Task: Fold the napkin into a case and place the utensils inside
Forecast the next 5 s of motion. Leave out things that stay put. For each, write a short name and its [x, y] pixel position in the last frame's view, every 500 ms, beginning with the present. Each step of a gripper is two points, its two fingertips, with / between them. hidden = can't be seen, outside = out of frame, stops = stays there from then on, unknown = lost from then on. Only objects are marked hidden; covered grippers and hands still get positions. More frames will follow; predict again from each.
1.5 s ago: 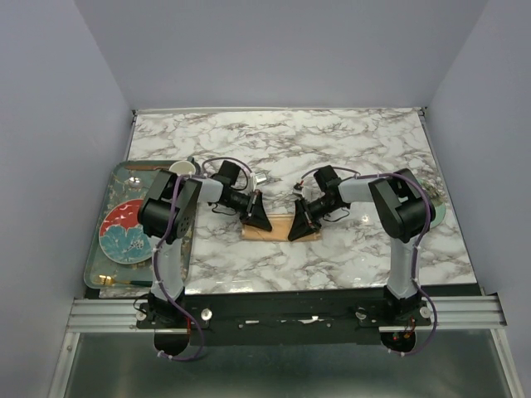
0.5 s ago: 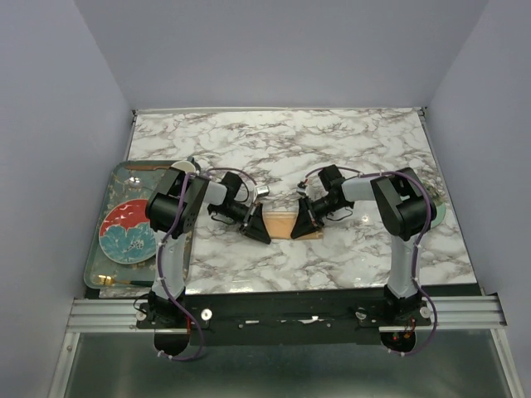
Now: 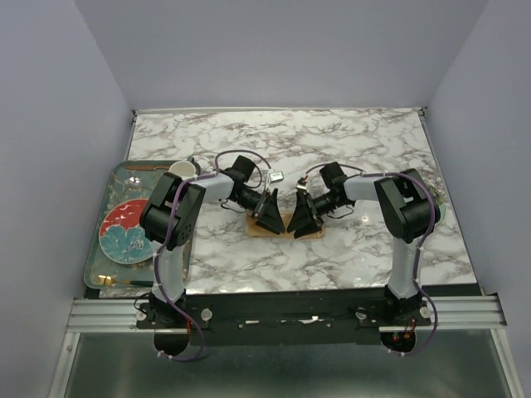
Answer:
folded peach napkin: [285, 225] [284, 225] [283, 225] [282, 225] [282, 225] [282, 225] [282, 225] [282, 225] [278, 227] [275, 229] [273, 231]
robot's left gripper: [281, 232]/[285, 230] [275, 232]/[280, 226] [274, 232]/[278, 227] [275, 203]/[279, 209] [299, 198]/[301, 211] [308, 202]/[308, 216] [309, 211]/[308, 223] [309, 216]/[309, 217] [305, 217]/[305, 217] [301, 222]/[301, 222] [300, 225]/[300, 225]
robot's right gripper: [288, 230]/[295, 236] [289, 230]/[297, 236] [302, 228]/[309, 237] [312, 215]/[316, 216] [325, 208]/[329, 209] [325, 204]/[329, 206] [326, 203]/[330, 204] [326, 203]/[330, 205] [324, 203]/[328, 205] [312, 212]/[315, 213] [306, 226]/[308, 226]

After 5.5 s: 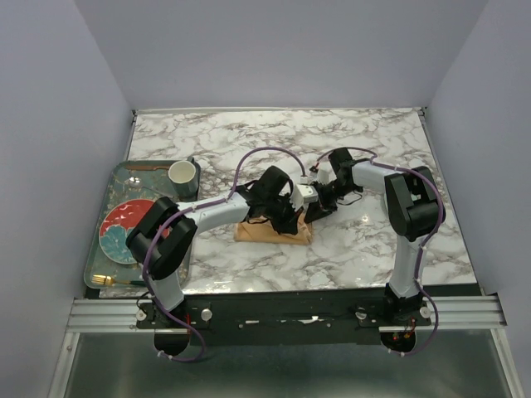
folded peach napkin: [273, 230] [273, 227] [273, 224] [272, 223] [270, 222] [269, 220] [269, 218] stops
robot's left gripper: [297, 232]/[297, 232] [291, 235]/[291, 235] [292, 230]/[292, 230] [290, 228]/[290, 228] [288, 228]/[288, 228] [288, 227]/[288, 227] [291, 217]/[291, 217] [292, 215]/[292, 215] [289, 216]/[289, 216] [291, 211]/[291, 211] [286, 200]/[292, 200]
robot's right gripper: [306, 221]/[308, 221] [306, 220]/[308, 220] [302, 217]/[305, 216] [297, 214]/[302, 211] [295, 215]/[298, 213] [297, 213]/[297, 213] [297, 207]/[297, 207] [297, 208]/[297, 208] stops

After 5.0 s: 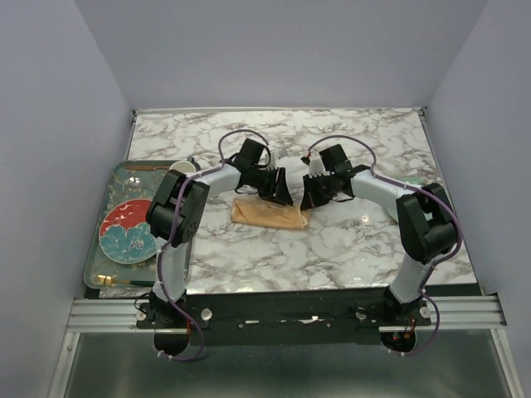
folded peach napkin: [270, 215] [271, 216] [271, 217] [271, 218] [272, 218] [272, 219] [274, 219] [279, 220] [284, 221] stops
robot's left gripper: [286, 202]/[292, 202] [283, 208]/[283, 208] [297, 216]/[297, 216] [298, 214]/[298, 214] [283, 209]/[283, 209] [292, 217]/[292, 217] [294, 216]/[296, 215] [262, 192]/[267, 193] [251, 204]/[252, 208] [265, 214]/[265, 214] [272, 209]/[272, 209]
robot's right gripper: [301, 208]/[301, 208] [302, 212]/[302, 212] [302, 213]/[302, 213] [301, 215]/[301, 215] [301, 219]/[301, 219] [300, 218]/[300, 218] [303, 222]/[303, 222] [310, 227]/[310, 227] [300, 209]/[307, 203] [285, 198]/[290, 197] [279, 205]/[283, 205]

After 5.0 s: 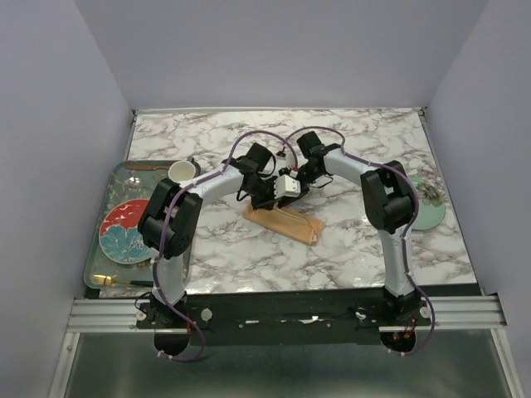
robot's left gripper: [272, 209]/[272, 209] [275, 210]/[274, 216] [282, 218]/[281, 224] [285, 223]/[283, 229] [288, 219]/[286, 227] [286, 224]/[284, 228] [288, 223]/[288, 223] [289, 223]/[289, 223] [289, 224]/[289, 224] [293, 211]/[291, 220] [283, 219]/[284, 220]
robot's right gripper: [279, 206]/[282, 205] [281, 211]/[282, 210] [284, 211]/[285, 210] [286, 212]/[287, 212] [288, 217]/[288, 217] [288, 217]/[288, 217] [288, 218]/[288, 218] [287, 219]/[287, 219] [288, 217]/[289, 217] [303, 200]/[306, 200] [307, 207]/[312, 207]

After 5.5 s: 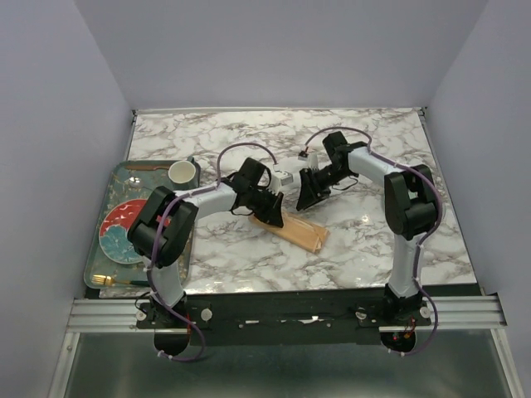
robot's left gripper: [283, 224]/[283, 224] [289, 220]/[289, 220] [288, 214]/[288, 214] [271, 208]/[275, 208] [268, 215]/[272, 215] [273, 214]/[275, 214] [276, 212]/[277, 212] [272, 207]/[276, 206] [276, 221]/[276, 221] [287, 227]/[287, 227] [264, 196]/[268, 195]
robot's right gripper: [297, 209]/[302, 208] [293, 217]/[296, 216] [296, 217]/[297, 217] [295, 211]/[298, 210] [288, 211]/[292, 209] [288, 215]/[292, 213] [288, 217]/[292, 215] [290, 219]/[290, 218] [290, 218]/[290, 218] [290, 218]/[290, 218] [286, 222]/[288, 219]

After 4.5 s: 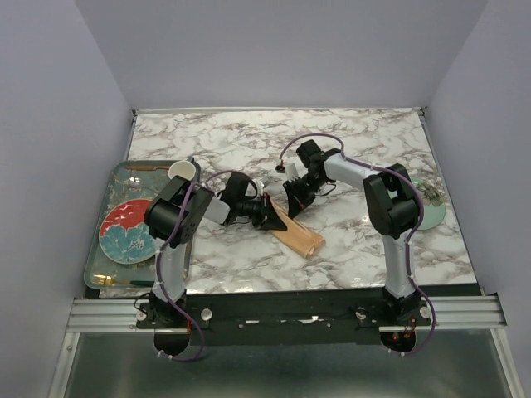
folded peach napkin: [292, 229] [286, 230] [286, 229] [286, 229] [284, 231] [286, 228] [294, 210] [303, 190] [301, 186] [300, 182] [296, 189]
robot's left gripper: [287, 227]/[287, 227] [264, 196]/[267, 195] [249, 203]/[253, 202] [250, 202]/[254, 202] [250, 201]/[254, 201] [246, 199]/[250, 198] [235, 195]/[239, 194] [228, 193]/[232, 192] [224, 192]/[228, 191] [220, 191]/[225, 190] [220, 194]/[224, 193]
robot's right gripper: [290, 218]/[290, 218] [286, 222]/[288, 219] [290, 220]/[297, 214] [291, 224]/[298, 220] [288, 229]/[293, 227] [292, 227]/[292, 227] [303, 206]/[303, 206] [309, 183]/[309, 183] [310, 168]/[310, 168] [305, 179]/[305, 179] [297, 193]/[298, 192]

